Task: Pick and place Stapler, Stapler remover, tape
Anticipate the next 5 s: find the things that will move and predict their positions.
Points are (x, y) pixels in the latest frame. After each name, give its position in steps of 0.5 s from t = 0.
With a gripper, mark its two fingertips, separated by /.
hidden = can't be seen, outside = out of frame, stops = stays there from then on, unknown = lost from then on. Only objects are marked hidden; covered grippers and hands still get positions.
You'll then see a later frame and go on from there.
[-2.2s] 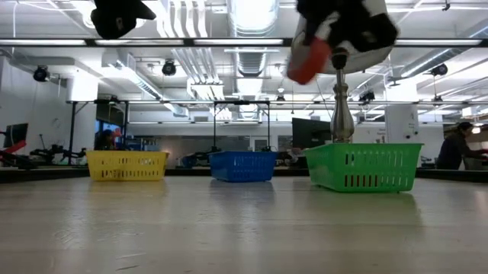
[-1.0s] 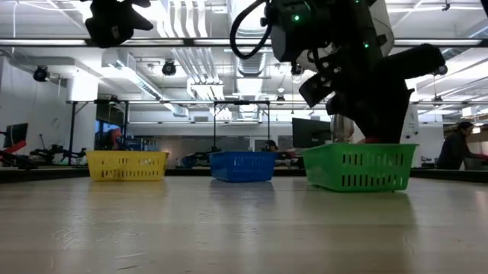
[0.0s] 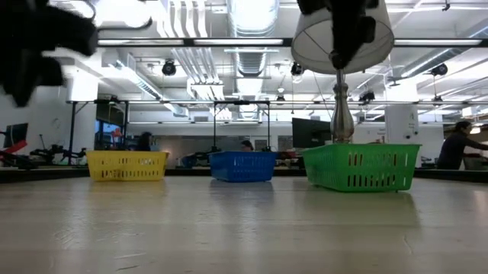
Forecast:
pink tape roll: hidden hidden hidden (60, 167) (143, 181) (136, 183) (133, 184) (133, 167) (152, 114) (192, 51) (194, 45)
robot's left gripper: (23, 105)/(14, 92) outside outside (8, 162)/(8, 161) (65, 106)/(64, 105) (139, 128)/(142, 120) (134, 175)/(136, 164) (130, 189)/(130, 186) (163, 123)/(164, 118) (198, 66)/(199, 61) (199, 60)/(200, 55)
robot's right gripper: (341, 56)/(344, 71) (296, 28)/(305, 49) (252, 2)/(266, 30) outside/(249, 22) outside/(242, 17) outside/(246, 33) outside/(242, 31) outside/(242, 34) outside/(252, 27) (200, 14)/(220, 52) (200, 25)/(215, 53)

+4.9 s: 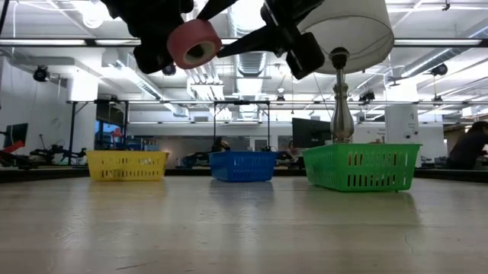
pink tape roll: (194, 44) (194, 46) (227, 74) (266, 99) (334, 112) (347, 132) (345, 149) (347, 162) stops
robot's left gripper: (199, 60)/(200, 55) (200, 61)/(200, 56) (197, 63)/(200, 43) (186, 33)/(188, 4) (184, 36)/(186, 7) (184, 35)/(187, 7) (183, 37)/(186, 9) (178, 44)/(179, 16) outside outside outside
robot's right gripper: (199, 23)/(216, 55) (203, 31)/(209, 44) (204, 36)/(211, 47) (267, 74)/(276, 83) (341, 83)/(351, 87) (338, 124)/(349, 127) (343, 132)/(357, 134) (327, 122)/(352, 128) outside outside outside

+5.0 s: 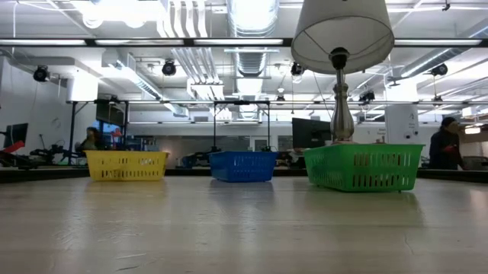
robot's left gripper: outside (119, 2)/outside (118, 12)/(115, 10) (105, 29)/(102, 26) (106, 29)/(103, 27) (107, 42)/(104, 40) stops
robot's right gripper: outside outside (388, 6)/(388, 6) (400, 21)/(400, 21) (411, 43)/(411, 43) (423, 47)/(423, 47) (422, 51)/(422, 51) stops

